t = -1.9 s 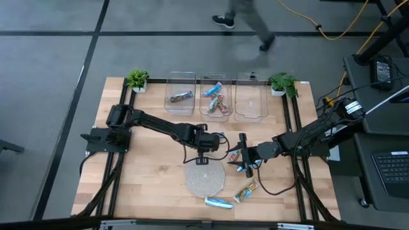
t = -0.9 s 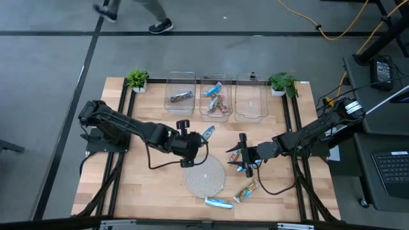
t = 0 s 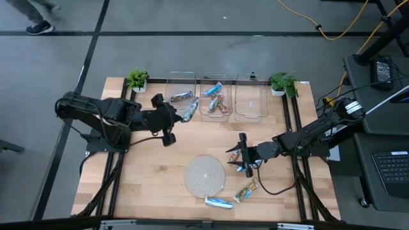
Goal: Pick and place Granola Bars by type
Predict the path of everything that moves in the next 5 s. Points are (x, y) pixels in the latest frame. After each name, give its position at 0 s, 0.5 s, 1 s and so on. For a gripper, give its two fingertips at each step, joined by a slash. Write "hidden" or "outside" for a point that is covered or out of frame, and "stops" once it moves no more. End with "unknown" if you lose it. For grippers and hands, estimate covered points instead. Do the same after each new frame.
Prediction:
silver and blue granola bar: (190, 110) (180, 88) (176, 85) hidden hidden hidden hidden hidden (180, 95) stops
robot's left gripper: (182, 117)/(182, 117) (174, 96)/(174, 96) (172, 86)/(172, 86) (178, 88)/(178, 88) (181, 92)/(181, 92) (182, 96)/(182, 96) (177, 93)/(179, 98) (177, 102)/(179, 108) (166, 127)/(167, 134) (169, 148)/(167, 154) (179, 124)/(178, 129)

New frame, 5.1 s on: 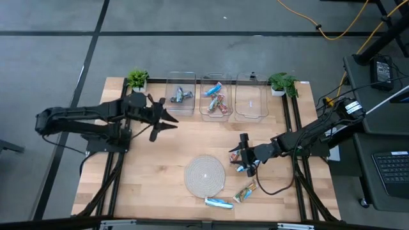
red granola bar: (235, 155) (235, 155) (235, 155) (235, 155) (235, 155) (235, 155) (235, 155) (235, 155) (234, 154) (230, 152) (225, 151)
robot's left gripper: (179, 123)/(178, 127) (169, 129)/(168, 133) (164, 129)/(163, 133) (159, 118)/(159, 122) (162, 119)/(163, 122) stops
robot's right gripper: (231, 162)/(229, 152) (233, 161)/(231, 152) (233, 161)/(231, 152) (233, 161)/(231, 152) (234, 161)/(233, 152) (234, 161)/(233, 152) (238, 158)/(236, 146) (240, 154)/(238, 143) (240, 153)/(238, 144) (233, 151)/(232, 146) (226, 149)/(225, 143)

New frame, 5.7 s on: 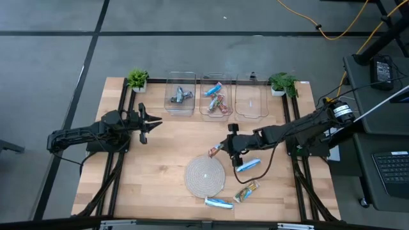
red granola bar: (217, 149) (216, 144) (216, 144) (217, 145) (218, 147) (219, 148) (219, 147) (217, 142) (215, 129) (215, 111) (215, 93)
robot's right gripper: (221, 148)/(221, 143) (215, 140)/(215, 135) (216, 141)/(216, 135) (222, 143)/(223, 133) (226, 151)/(226, 141) (226, 152)/(226, 142) (226, 148)/(226, 146) (224, 144)/(224, 144) (222, 134)/(222, 134) (222, 109)/(222, 109) (225, 96)/(225, 96)

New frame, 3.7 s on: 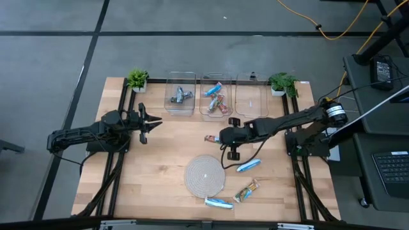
red granola bar: (215, 140) (215, 122) (215, 104) (215, 90) (214, 93) (214, 96) stops
robot's right gripper: (223, 141)/(223, 141) (221, 125)/(221, 125) (225, 101)/(225, 100) (223, 95)/(223, 95) (220, 94)/(221, 94) (219, 98)/(219, 98) (219, 98)/(219, 98) (218, 98)/(219, 96) (222, 92)/(223, 90) (231, 103)/(232, 100) (251, 146)/(252, 142)

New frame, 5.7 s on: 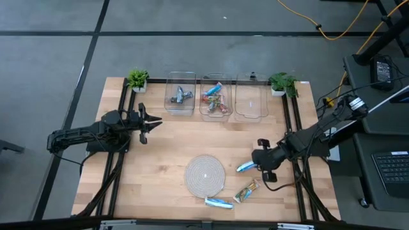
blue and white granola bar: (249, 165) (249, 165) (249, 165) (245, 164) (239, 164) (232, 163) (232, 155) (237, 141) (241, 121) (248, 101) (254, 91)
robot's right gripper: (255, 167)/(255, 164) (253, 172)/(251, 163) (257, 168)/(256, 155) (253, 167)/(253, 155) (249, 162)/(249, 158) (236, 162)/(236, 160) (235, 161)/(234, 159) (244, 138)/(244, 136) (247, 125)/(248, 123) (255, 98)/(256, 97) (263, 91)/(263, 90)

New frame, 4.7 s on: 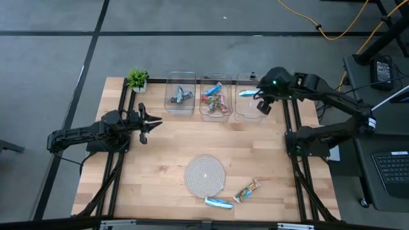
blue and white granola bar: (252, 93) (256, 89) (254, 92) (252, 95) (250, 98) (248, 99) stops
robot's right gripper: (259, 95)/(260, 94) (263, 92)/(264, 91) (262, 93)/(263, 92) (257, 96)/(258, 95) (254, 100)/(255, 99) (252, 101)/(253, 100) (253, 101)/(254, 99) (252, 101)/(255, 97) (253, 99)/(256, 95) (255, 112)/(257, 106) (254, 130)/(254, 123)

